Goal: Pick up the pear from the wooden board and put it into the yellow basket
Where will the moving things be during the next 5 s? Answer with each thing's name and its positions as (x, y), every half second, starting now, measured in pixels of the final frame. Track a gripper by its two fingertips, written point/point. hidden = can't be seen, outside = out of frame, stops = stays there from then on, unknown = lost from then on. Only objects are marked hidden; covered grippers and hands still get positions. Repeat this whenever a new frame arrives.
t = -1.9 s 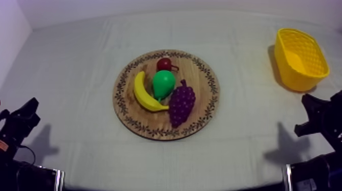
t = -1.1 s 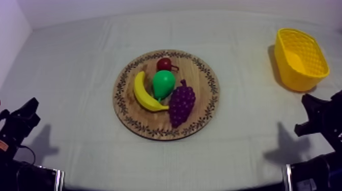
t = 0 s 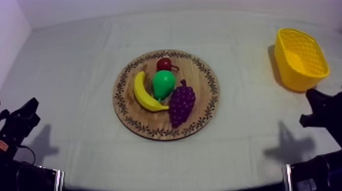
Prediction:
green toy pear: (164, 84) (164, 84) (164, 84) (164, 84) (164, 84) (164, 84) (164, 84) (162, 87) (161, 88) (166, 74) (170, 61)
right gripper: (306, 93)/(310, 89) (307, 42)/(309, 36) (239, 21)/(238, 12) (192, 65)/(191, 57) (177, 79)/(175, 68) (156, 86)/(153, 72) (149, 83)/(158, 73) (151, 87)/(165, 78) (153, 89)/(167, 81) (158, 73)/(171, 67) (162, 58)/(175, 53)

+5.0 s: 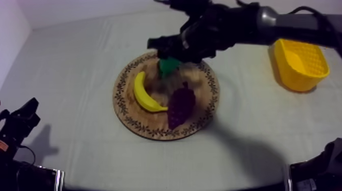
green toy pear: (170, 61) hidden hidden (306, 32) (301, 42) (296, 50) (292, 55) (292, 60) stops
right gripper: (162, 58)/(175, 53) outside outside (300, 30)/(307, 23) (295, 44)/(302, 36) (291, 52)/(298, 43) (291, 51)/(294, 43) (291, 49)/(292, 45) (292, 58)/(292, 54) (297, 82)/(298, 77) (315, 76)/(319, 72)

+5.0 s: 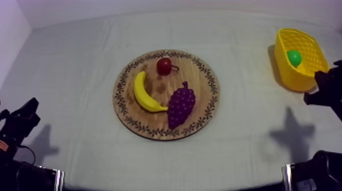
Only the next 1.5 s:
right gripper: (315, 76)/(319, 72) (320, 76)/(324, 72) (317, 88)/(322, 84) (312, 98)/(316, 94)

